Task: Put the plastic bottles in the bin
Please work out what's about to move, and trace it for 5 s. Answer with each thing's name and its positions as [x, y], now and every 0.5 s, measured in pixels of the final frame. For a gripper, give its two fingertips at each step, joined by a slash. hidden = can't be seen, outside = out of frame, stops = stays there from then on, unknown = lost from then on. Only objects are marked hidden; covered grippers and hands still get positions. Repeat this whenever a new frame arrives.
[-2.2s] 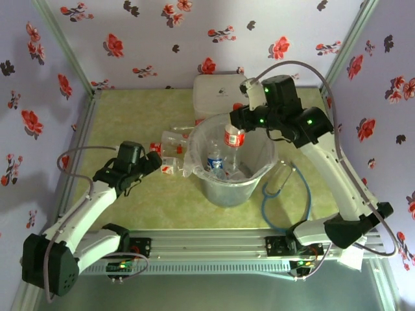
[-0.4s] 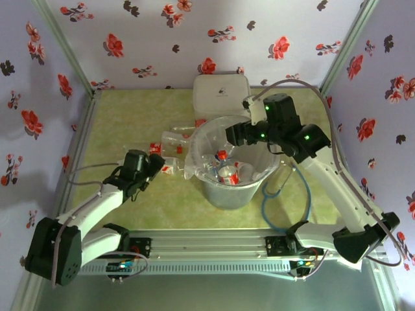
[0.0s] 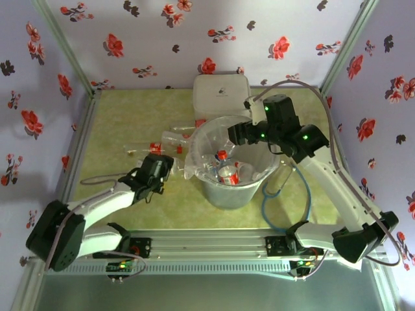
clear bottle with white cap and white-red label: [162, 165] [161, 161] [161, 157] [161, 158] [156, 157] [163, 157] [162, 157] [158, 146] [159, 123] [168, 130] [178, 127]
clear cola bottle with red cap: [152, 148] [152, 142] [152, 137] [152, 137] [152, 137] [152, 137] [152, 137] [152, 137] [152, 137] hidden hidden
robot's left gripper: [164, 181]/[170, 162] [174, 169]/[178, 153] [166, 163]/[170, 152] [165, 171]/[172, 150] [156, 167]/[160, 146] [167, 168]/[173, 147] [167, 165]/[170, 152] [158, 149]/[166, 139] [160, 132]/[172, 134] [169, 139]/[179, 145] [171, 139]/[180, 145]
robot's right gripper: [231, 130]/[249, 124] [236, 135]/[255, 128] [238, 130]/[256, 124] [236, 127]/[253, 122] [239, 128]/[257, 123] [240, 129]/[259, 125] [242, 130]/[260, 125] [239, 120]/[257, 115] [194, 99]/[209, 92] [165, 109]/[177, 102] [164, 112]/[171, 108]

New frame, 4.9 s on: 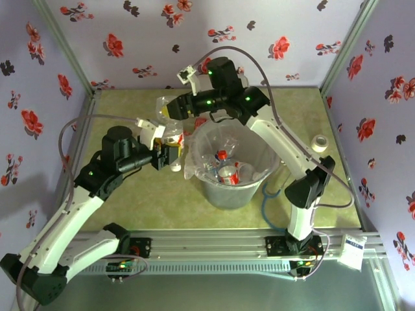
translucent bin with plastic liner: [232, 161] [232, 161] [232, 161] [232, 160] [231, 160] [231, 160] [231, 161] [231, 162] [233, 165] [234, 169] [234, 169]
clear bottle with red cap and red-white label: [228, 173] [228, 173] [228, 173] [228, 181] [230, 185] [231, 185] [230, 185] [230, 186] [230, 189] [230, 193] [230, 193]
clear bottle with blue label: [222, 155] [222, 155] [222, 155] [216, 156] [213, 159] [213, 160] [212, 160] [212, 159] [213, 161] stops
clear bottle with white cap and white-red label: [171, 132] [206, 107] [231, 109] [234, 137] [228, 144] [227, 145] [231, 146] [235, 147] [239, 156] [243, 167] [244, 166]
robot's left gripper: [171, 139]/[180, 145] [164, 129]/[182, 142] [181, 134]/[199, 143] [184, 134]/[203, 144] [185, 134]/[204, 144] [186, 133]/[205, 144] stops
robot's right gripper: [163, 112]/[171, 108] [188, 74]/[195, 70] [229, 93]/[241, 88] [227, 125]/[237, 121] [220, 128]/[229, 125] [221, 130]/[229, 127] [227, 128]/[236, 124] [224, 130]/[233, 127] [233, 132]/[242, 127] [232, 154]/[244, 149] [237, 126]/[259, 118]

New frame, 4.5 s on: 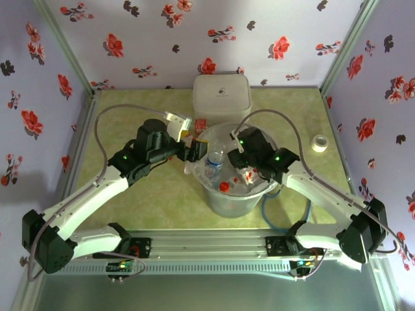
clear cola bottle with red cap: [148, 144] [147, 144] [147, 144] [146, 144] [145, 146] [137, 131] [144, 123] [179, 129] [189, 120] [236, 109] [242, 152]
robot's left gripper: [189, 132]/[208, 142] [188, 132]/[208, 142] [125, 120]/[148, 112] [136, 156]/[150, 138] [146, 159]/[157, 141] [146, 145]/[154, 135] [148, 132]/[158, 128] [180, 140]/[189, 145] [177, 136]/[194, 147] [176, 120]/[196, 129] [183, 125]/[204, 133]
robot's right gripper: [233, 154]/[243, 149] [236, 128]/[258, 119] [243, 121]/[266, 115] [253, 127]/[278, 122] [261, 130]/[287, 127] [265, 129]/[291, 127] [221, 104]/[241, 99] [180, 103]/[197, 97] [184, 99]/[194, 95] [247, 70]/[261, 64] [239, 130]/[251, 123]

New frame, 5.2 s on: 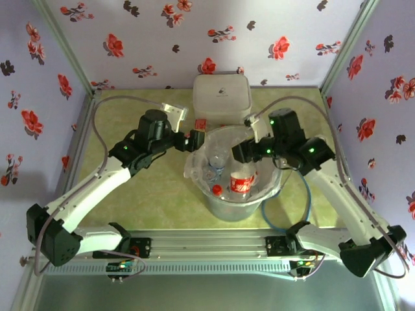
translucent bin with plastic liner: [233, 172] [235, 180] [235, 180] [235, 180] [230, 178] [211, 170] [192, 162] [190, 161] stops
clear bottle with red cap and red-white label: [224, 198] [221, 204] [221, 205] [221, 205] [217, 203] [203, 197] [188, 191] [187, 189] [187, 188] [188, 187] [191, 186]
clear bottle with blue label: [217, 165] [218, 172] [218, 172] [218, 172] [213, 171] [193, 168] [173, 164] [171, 162] stops
clear bottle with white cap and white-red label: [246, 169] [248, 179] [248, 179] [248, 179] [243, 177] [224, 169] [204, 160] [200, 160] [199, 163] stops
clear cola bottle with red cap: [242, 172] [236, 183] [237, 180] [239, 182] [236, 181] [216, 172] [197, 163] [196, 156] [199, 150] [203, 144] [206, 148]
robot's left gripper: [181, 125]/[203, 132] [181, 126]/[200, 132] [181, 125]/[200, 130] [199, 129]/[214, 140] [206, 141]/[211, 146] [200, 140]/[201, 142] [154, 138]/[156, 138] [148, 141]/[150, 141] [149, 139]/[151, 139] [151, 137]/[153, 137] [151, 136]/[154, 136]
robot's right gripper: [232, 150]/[242, 144] [224, 164]/[232, 156] [227, 161]/[234, 150] [231, 165]/[241, 150] [237, 150]/[251, 138] [234, 138]/[248, 129] [212, 120]/[224, 114] [171, 143]/[187, 129] [171, 139]/[181, 130] [191, 120]/[202, 109] [189, 129]/[199, 117]

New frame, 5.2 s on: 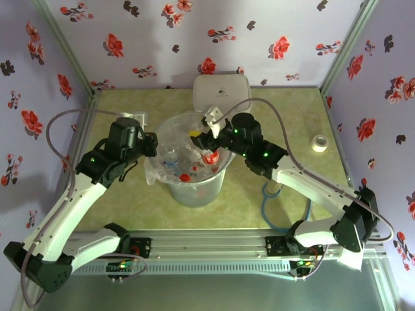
translucent bin with plastic liner: [191, 158] [188, 155] [184, 151] [181, 148] [160, 149] [153, 149] [154, 147] [164, 149] [177, 153] [186, 155] [193, 157]
clear bottle with red cap and red-white label: [192, 185] [190, 182] [188, 178] [186, 174] [170, 174] [164, 173] [165, 171] [171, 174] [180, 179] [186, 182] [191, 183]
clear bottle with blue label: [171, 161] [168, 160] [165, 158] [162, 156] [145, 161] [139, 162] [141, 160] [149, 158] [160, 157] [168, 156] [176, 155]
clear bottle with white cap and white-red label: [196, 163] [192, 157] [188, 152] [184, 147] [163, 147] [156, 146] [158, 144] [168, 147] [182, 153] [192, 156] [200, 158]
clear cola bottle with red cap: [207, 150] [204, 149] [202, 149] [200, 149] [180, 148] [172, 147] [174, 145] [183, 149] [197, 157] [206, 161] [214, 162]
clear square bottle with white cap: [235, 148] [235, 148] [235, 148] [235, 148] [235, 148] [235, 148] [234, 148] [242, 141] [255, 131] [250, 125] [214, 124]
robot's left gripper: [151, 136]/[154, 136] [152, 135]/[154, 135] [153, 133]/[156, 133] [140, 133]/[142, 133] [112, 144]/[114, 143] [106, 144]/[108, 143] [110, 140]/[112, 139] [113, 138]/[115, 137] [127, 134]/[129, 134] [151, 131]/[152, 131] [160, 129]/[161, 129]
robot's right gripper: [191, 132]/[200, 120] [187, 141]/[198, 128] [187, 118]/[200, 103] [235, 107]/[251, 103] [263, 117]/[282, 131] [260, 147]/[269, 166] [256, 144]/[260, 163] [255, 146]/[257, 157] [276, 138]/[281, 148] [283, 94]/[295, 96] [222, 92]/[232, 85]

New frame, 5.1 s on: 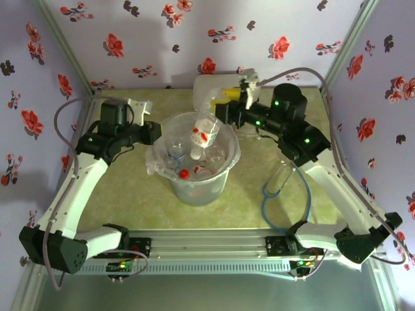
translucent bin with plastic liner: [195, 157] [196, 157] [198, 158] [198, 158] [198, 158] [199, 158] [201, 158] [202, 157] [202, 157] [201, 156] [192, 148]
clear bottle with red cap and red-white label: [192, 183] [191, 183] [190, 183] [190, 183] [190, 183] [189, 181] [190, 181] [190, 181] [191, 181] [190, 180] [186, 174]
clear bottle with blue label: [177, 155] [180, 154] [182, 154] [183, 154] [183, 154] [185, 153] [188, 151] [191, 150] [191, 149] [189, 149] [175, 145]
clear bottle with white cap and white-red label: [201, 159] [203, 160] [206, 160] [207, 160] [207, 160] hidden hidden hidden [211, 150] [209, 148] [195, 138]
clear cola bottle with red cap: [215, 163] [217, 164] [218, 165] [218, 165] [218, 165] [221, 166] [223, 166] [224, 165] [224, 165] [222, 163] [211, 150]
clear square bottle with white cap: [207, 124] [204, 149] [207, 161] [210, 163] [209, 164] [203, 170] [204, 174] [204, 174] [204, 174] [204, 173] [200, 163]
robot's left gripper: [161, 129]/[162, 129] [164, 128]/[165, 128] [166, 128]/[168, 128] [167, 128]/[168, 128] [168, 127]/[169, 127] [169, 126]/[170, 126] [171, 126]/[172, 126] [171, 126]/[172, 126] [171, 126]/[172, 126] [170, 126]/[171, 126] [152, 128]/[153, 128]
robot's right gripper: [214, 101]/[222, 94] [202, 140]/[206, 129] [198, 159]/[200, 145] [202, 143]/[209, 123] [203, 140]/[206, 134] [183, 158]/[184, 151] [187, 162]/[189, 155] [189, 164]/[191, 157] [201, 145]/[215, 126] [240, 110]/[265, 103] [263, 111]/[285, 121]

